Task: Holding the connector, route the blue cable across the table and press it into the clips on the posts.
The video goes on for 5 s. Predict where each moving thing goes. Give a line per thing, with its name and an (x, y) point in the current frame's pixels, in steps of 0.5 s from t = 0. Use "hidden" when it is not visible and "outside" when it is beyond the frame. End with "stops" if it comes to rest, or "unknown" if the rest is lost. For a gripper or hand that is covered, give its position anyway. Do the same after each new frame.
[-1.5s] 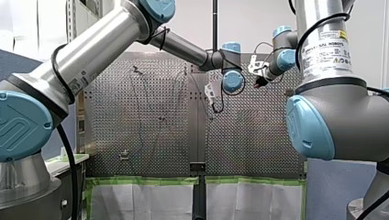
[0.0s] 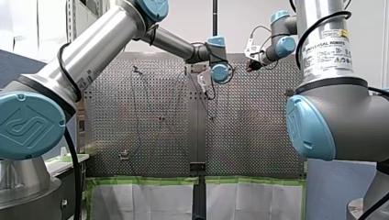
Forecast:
robot's left gripper: (222, 71) (221, 76) (223, 77) (228, 79) (230, 67) (220, 56) (217, 42) (220, 54) (213, 65) (196, 79) (187, 101)
robot's right gripper: (249, 67) (251, 69) (252, 69) (251, 70) (250, 70) (248, 71) (243, 71) (242, 71) (241, 72) (240, 73) (240, 75)

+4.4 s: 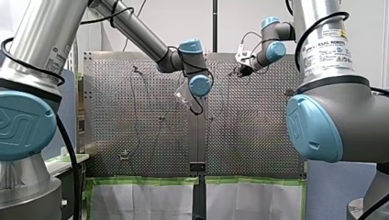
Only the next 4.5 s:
robot's left gripper: (199, 76) (189, 96) (183, 119) (178, 137) (173, 143) (172, 146) stops
robot's right gripper: (240, 73) (240, 75) (242, 75) (245, 74) (248, 75) stops

